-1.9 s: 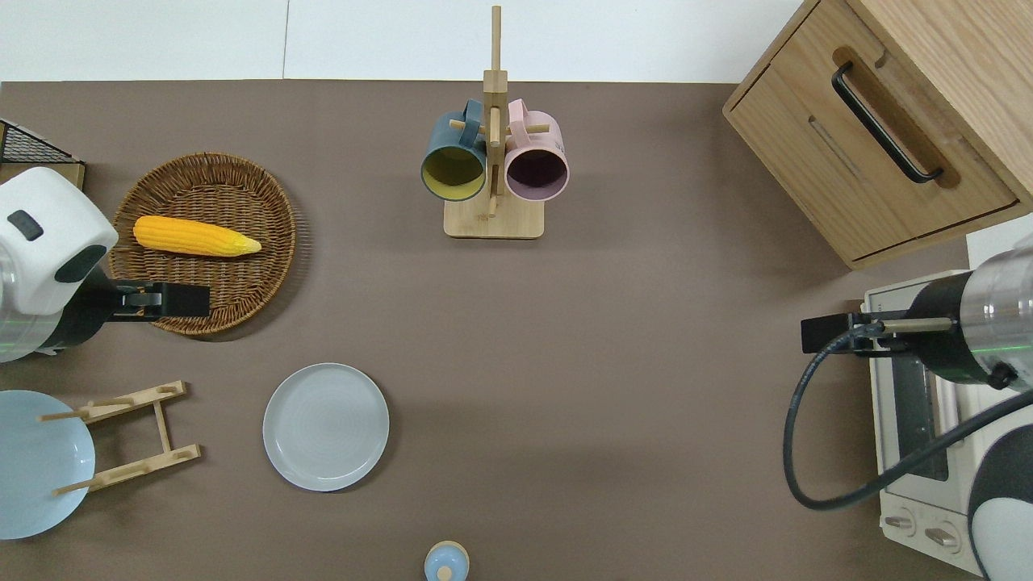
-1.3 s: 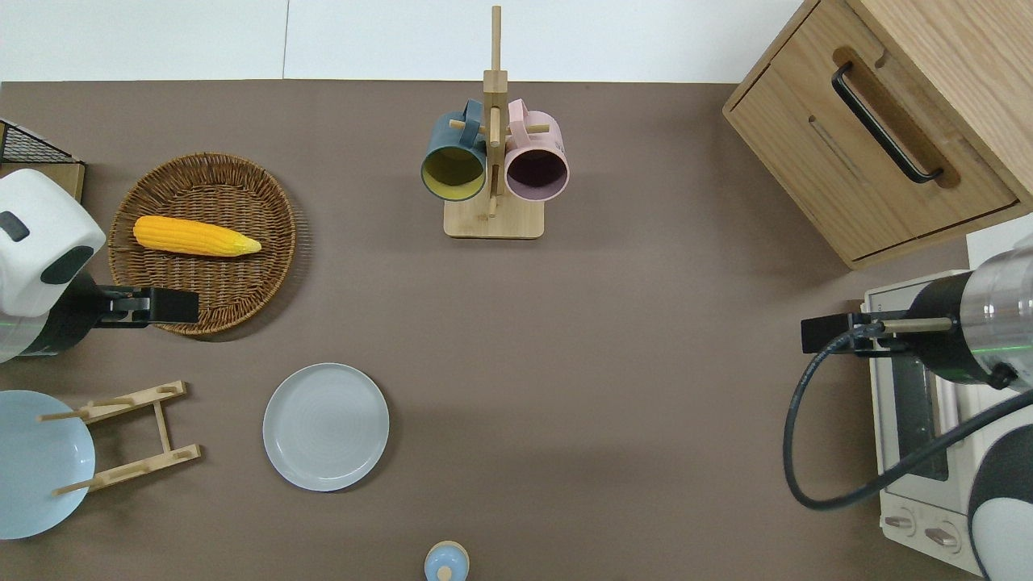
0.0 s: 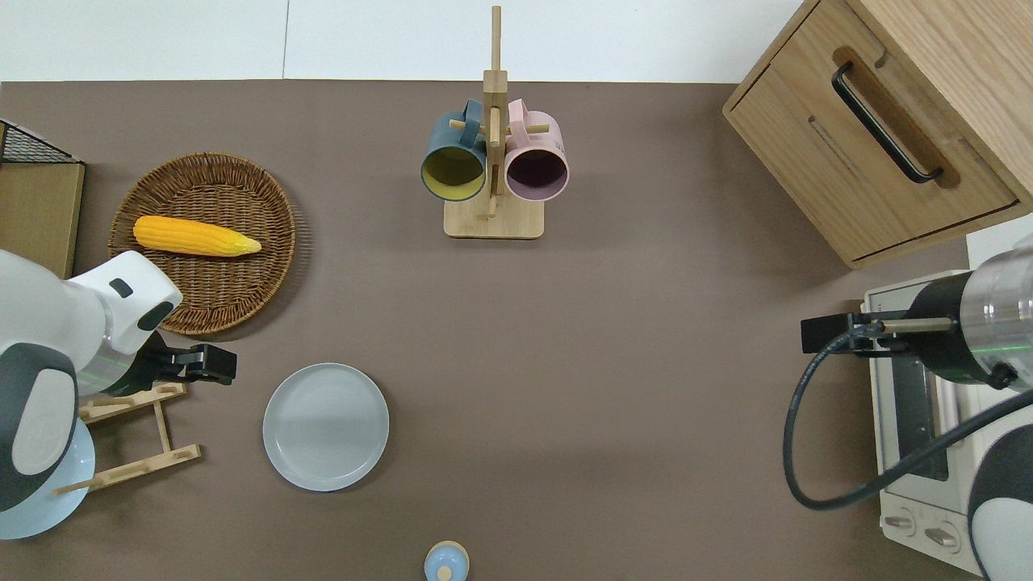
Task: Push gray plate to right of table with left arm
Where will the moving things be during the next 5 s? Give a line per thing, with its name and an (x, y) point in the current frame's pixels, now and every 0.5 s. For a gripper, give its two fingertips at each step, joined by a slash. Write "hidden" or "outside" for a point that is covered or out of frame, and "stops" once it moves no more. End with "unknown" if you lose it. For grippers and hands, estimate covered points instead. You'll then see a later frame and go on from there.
gray plate: (326, 426) (326, 426) (326, 426) (326, 426) (326, 426) (328, 427) (331, 427) (335, 426) (364, 424) (394, 420) (421, 418)
robot's left gripper: (227, 377)/(153, 383) (253, 412)/(187, 419) (275, 438)/(217, 446) (287, 443)/(231, 451) (289, 443)/(242, 449) (286, 442)/(251, 447) (279, 440)/(277, 440) (279, 440)/(277, 440) (308, 438)/(306, 439) (344, 438)/(342, 439) (370, 441)/(368, 442)

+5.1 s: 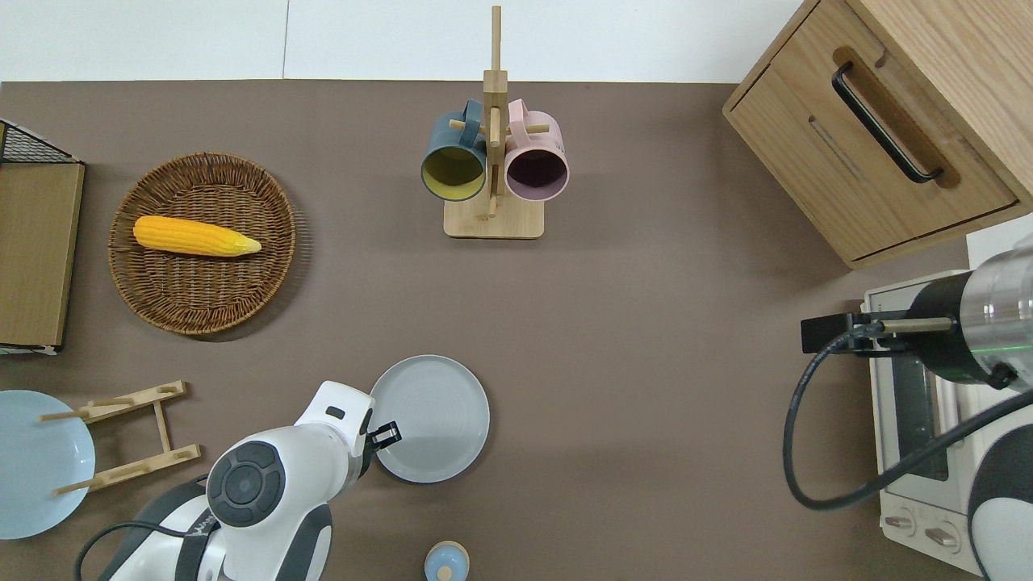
gray plate: (428, 418) (465, 419) (506, 421) (547, 424) (569, 426) stops
robot's left gripper: (377, 442)/(375, 443) (419, 447)/(417, 448) (455, 445)/(453, 446) (495, 447)/(493, 447) (516, 446)/(514, 447) (521, 444)/(509, 449) (541, 437)/(489, 456) (501, 414)/(445, 438) (485, 416)/(428, 438) (400, 394)/(334, 413) (281, 358)/(202, 365)

